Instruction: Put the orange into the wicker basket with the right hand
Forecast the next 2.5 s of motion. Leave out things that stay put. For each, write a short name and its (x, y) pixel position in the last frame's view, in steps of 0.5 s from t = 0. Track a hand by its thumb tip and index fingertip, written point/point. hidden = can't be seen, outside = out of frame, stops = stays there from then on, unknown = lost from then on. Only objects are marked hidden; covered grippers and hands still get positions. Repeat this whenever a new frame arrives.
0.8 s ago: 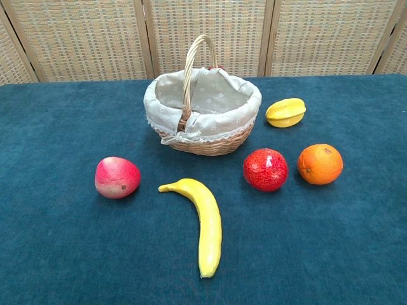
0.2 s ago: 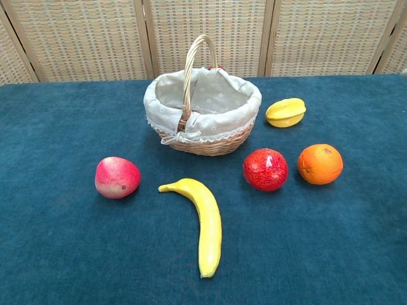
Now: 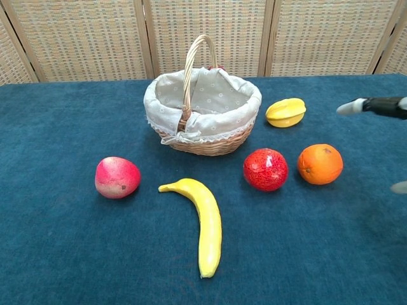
orange: (320, 164) (320, 164) (317, 146) (274, 101) (236, 71) (221, 89)
robot hand: (392, 188)/(338, 111) (339, 187)/(297, 130) (326, 166)/(303, 128) (279, 121)/(266, 79) (238, 89)/(231, 46) (224, 105)/(216, 67)

